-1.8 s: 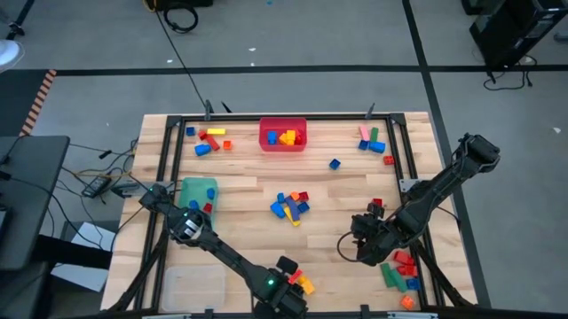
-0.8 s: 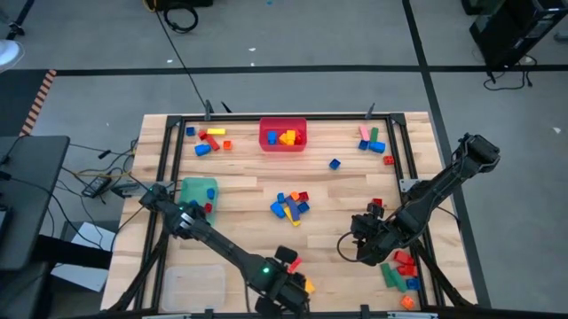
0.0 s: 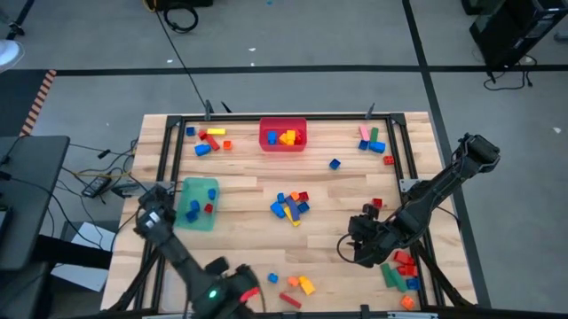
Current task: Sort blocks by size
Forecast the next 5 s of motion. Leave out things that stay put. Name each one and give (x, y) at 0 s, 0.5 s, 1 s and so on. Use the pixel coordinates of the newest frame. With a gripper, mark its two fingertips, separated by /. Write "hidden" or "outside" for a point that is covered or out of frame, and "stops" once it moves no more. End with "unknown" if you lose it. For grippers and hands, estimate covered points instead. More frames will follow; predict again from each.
robot's left gripper: (234, 290)/(237, 293) (201, 312)/(205, 314) (193, 287)/(196, 289) (208, 288)/(212, 289) (205, 288)/(210, 289) (203, 289)/(207, 291) (205, 291)/(210, 294) (194, 281)/(202, 287) (218, 218)/(222, 228) (275, 193)/(272, 203) (295, 197)/(291, 203)
robot's right gripper: (348, 244)/(350, 231) (343, 248)/(345, 234) (343, 249)/(344, 235) (342, 249)/(344, 235) (341, 247)/(343, 233) (340, 248)/(342, 234) (339, 249)/(341, 235) (335, 244)/(338, 231) (329, 235)/(334, 224) (328, 232)/(334, 221) (332, 231)/(337, 220)

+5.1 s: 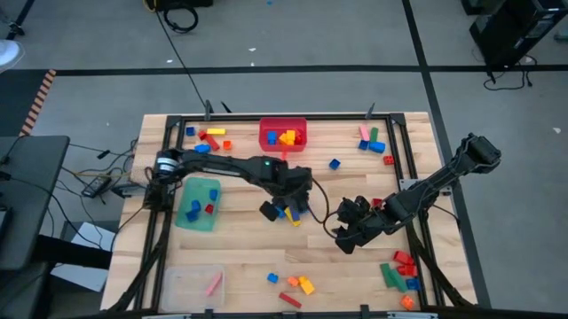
purple long block: (292, 208) hidden hidden hidden hidden (288, 197) (254, 222) (221, 248) hidden hidden hidden
blue cube: (303, 207) hidden hidden (318, 213) stops
robot's left gripper: (295, 199)/(290, 204) (296, 201)/(288, 205) (298, 205)/(289, 209) (298, 206)/(293, 208) (294, 194)/(290, 198) (273, 190)/(273, 196) (242, 215)/(245, 220) (209, 269)/(215, 272) (199, 283)/(203, 288) (192, 282)/(195, 288) (191, 279)/(195, 288)
robot's right gripper: (332, 231)/(338, 220) (333, 231)/(339, 220) (333, 230)/(340, 220) (334, 229)/(340, 219) (336, 226)/(342, 214) (342, 220)/(345, 207) (353, 215)/(355, 203) (348, 218)/(349, 205) (339, 215)/(341, 204) (334, 214)/(336, 205) (334, 214)/(336, 206)

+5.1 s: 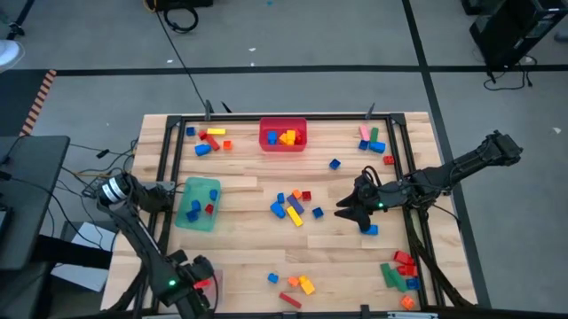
blue cube: (335, 164) (335, 164) (335, 164) (335, 164) (335, 164) hidden hidden hidden hidden (309, 144) (308, 144)
robot's left gripper: (190, 279)/(194, 289) (228, 249)/(233, 256) (275, 194)/(278, 199) (273, 166)/(274, 170) (269, 155)/(270, 159) (264, 141)/(265, 145) (267, 139)/(269, 142) (278, 138)/(279, 142) (297, 154)/(299, 163) (304, 142)/(306, 159) (306, 137)/(310, 155)
robot's right gripper: (334, 214)/(336, 206) (334, 215)/(335, 206) (332, 197)/(333, 189) (325, 175)/(328, 166) (312, 157)/(319, 149) (328, 166)/(337, 156) (331, 171)/(338, 161) (321, 163)/(326, 159) (313, 154)/(316, 151) (306, 150)/(307, 147) (304, 149)/(304, 146)

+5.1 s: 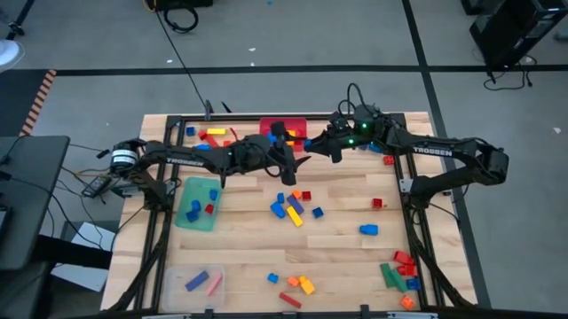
blue cube: (308, 144) (307, 147) (307, 149) (304, 148) (298, 146) hidden hidden hidden hidden (202, 198) (202, 198)
robot's left gripper: (308, 139)/(311, 157) (310, 142)/(314, 157) (311, 145)/(313, 157) (310, 146)/(312, 157) (283, 142)/(287, 151) (230, 169)/(237, 175) (197, 200)/(204, 204) (194, 202)/(202, 206) (191, 199)/(202, 206) (197, 188)/(208, 196) (229, 178)/(239, 185)
robot's right gripper: (304, 149)/(304, 146) (303, 153)/(303, 149) (304, 154)/(303, 150) (305, 151)/(305, 146) (313, 161)/(316, 157) (314, 178)/(316, 171) (313, 186)/(315, 179) (312, 190)/(315, 183) (308, 185)/(311, 178) (306, 176)/(309, 167) (330, 197)/(331, 185)

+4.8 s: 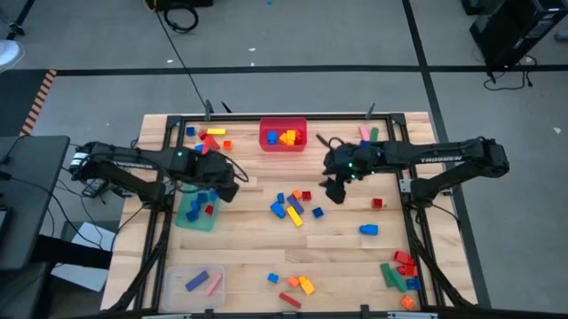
blue cube: (318, 213) (318, 213) hidden hidden (323, 170) (319, 164) (312, 153) (309, 149) (309, 150) (309, 150) (303, 147)
robot's left gripper: (215, 179)/(226, 186) (241, 177)/(250, 185) (253, 188)/(262, 195) (262, 190)/(272, 197) (290, 182)/(296, 192) (307, 163)/(310, 180) (308, 146)/(311, 165) (311, 142)/(315, 160) (312, 144)/(314, 158) stops
robot's right gripper: (320, 187)/(323, 176) (331, 213)/(327, 199) (323, 222)/(316, 206) (321, 218)/(317, 210) (321, 193)/(321, 185) (312, 170)/(313, 164) (306, 158)/(307, 153) (305, 154)/(306, 149) stops

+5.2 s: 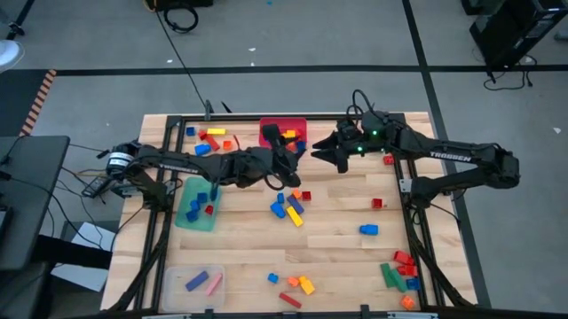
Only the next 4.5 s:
red cube: (306, 196) (306, 196) (306, 196) (306, 196) (306, 196) hidden (326, 176) (325, 161) (323, 154) (323, 154)
robot's left gripper: (300, 137)/(305, 149) (284, 151)/(289, 160) (287, 155)/(292, 164) (287, 156)/(292, 164) (287, 156)/(292, 164) (289, 160)/(293, 169) (295, 158)/(298, 168) (305, 153)/(309, 171) (319, 149)/(324, 168) (320, 146)/(326, 164)
robot's right gripper: (311, 155)/(312, 147) (317, 159)/(319, 151) (317, 171)/(317, 160) (308, 200)/(307, 187) (308, 204)/(307, 191) (308, 200)/(308, 192) (327, 180)/(329, 173) (322, 163)/(322, 159) (322, 158)/(320, 155) (321, 159)/(319, 155)

